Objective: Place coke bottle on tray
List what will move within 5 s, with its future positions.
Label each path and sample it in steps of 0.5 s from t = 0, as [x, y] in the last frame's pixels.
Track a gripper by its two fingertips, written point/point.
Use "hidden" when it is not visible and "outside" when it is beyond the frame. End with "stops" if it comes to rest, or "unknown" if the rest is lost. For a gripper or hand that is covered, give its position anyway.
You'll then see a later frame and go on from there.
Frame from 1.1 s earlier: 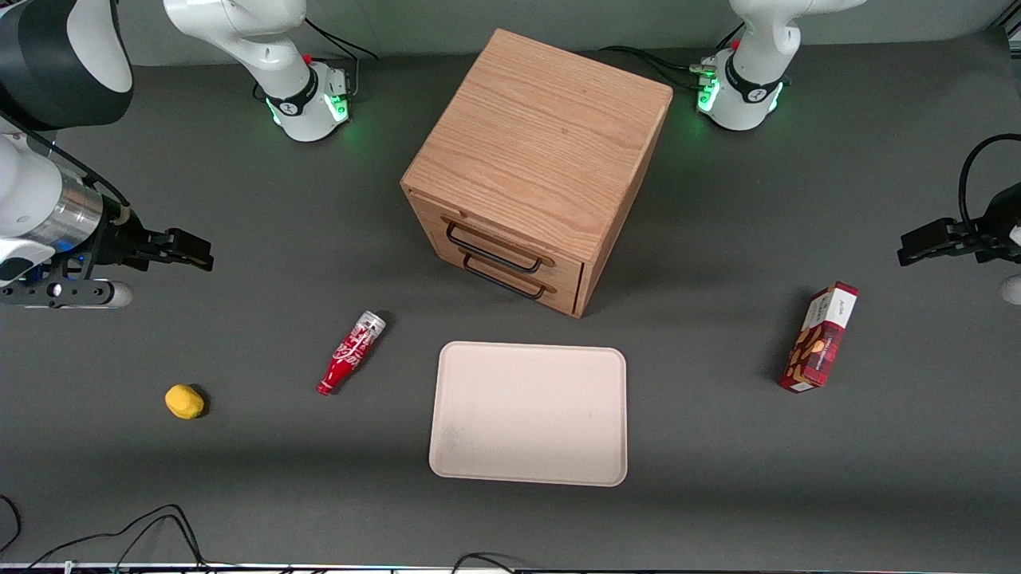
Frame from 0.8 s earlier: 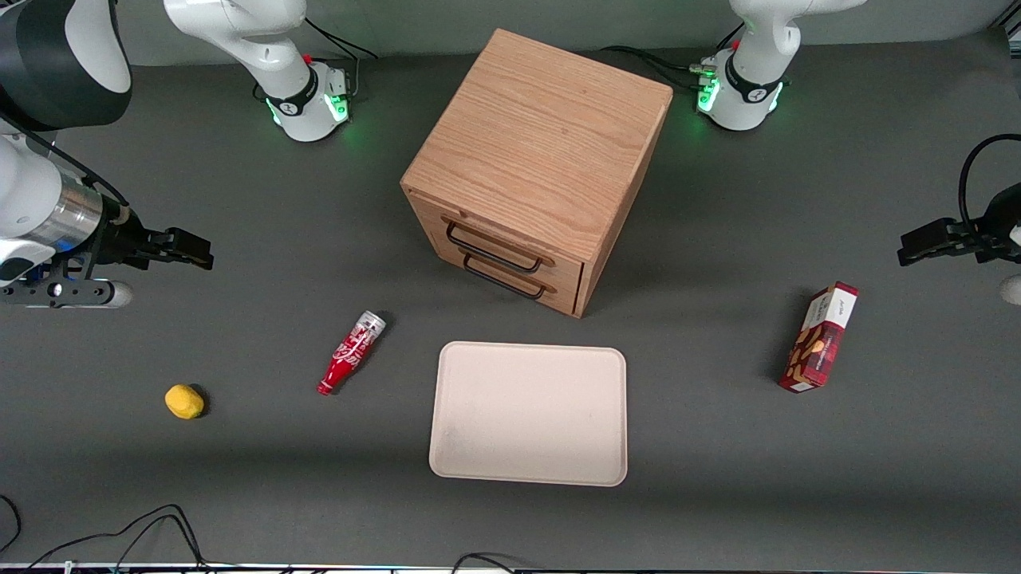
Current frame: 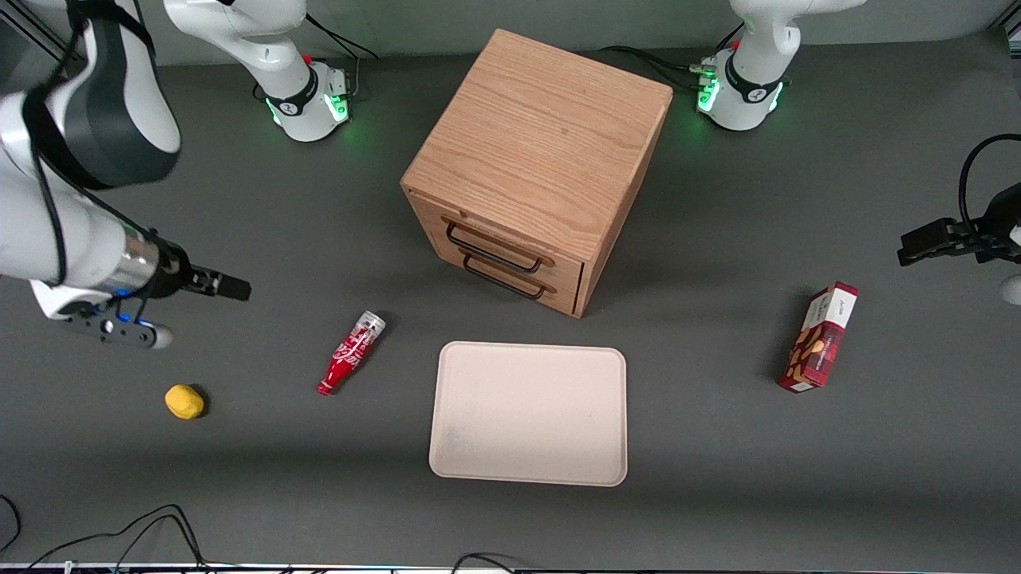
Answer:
red coke bottle: [353, 351] [353, 351] [353, 351] [353, 351] [353, 351] [354, 352] [335, 350] [285, 333] [328, 356] [390, 380] [447, 403]
gripper: [196, 282]/[247, 294] [287, 330]/[324, 354] [322, 335]/[352, 362] [338, 338]/[365, 364] [345, 344]/[367, 365] [349, 348]/[364, 363] [329, 343]/[346, 360] [276, 322]/[298, 343] [328, 347]/[352, 366] [399, 388]/[425, 397] [437, 397]/[462, 401]

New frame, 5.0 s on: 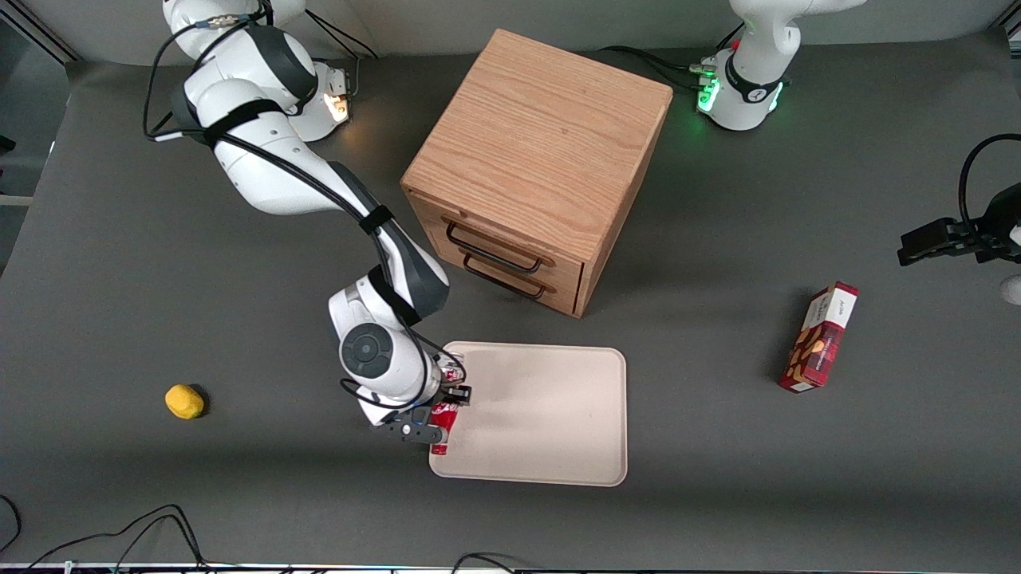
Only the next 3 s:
gripper: [435, 398]/[460, 401] [442, 399]/[469, 402] [433, 399]/[475, 404] [410, 400]/[456, 406] [335, 359]/[385, 369] [219, 297]/[272, 302] [150, 278]/[207, 281]

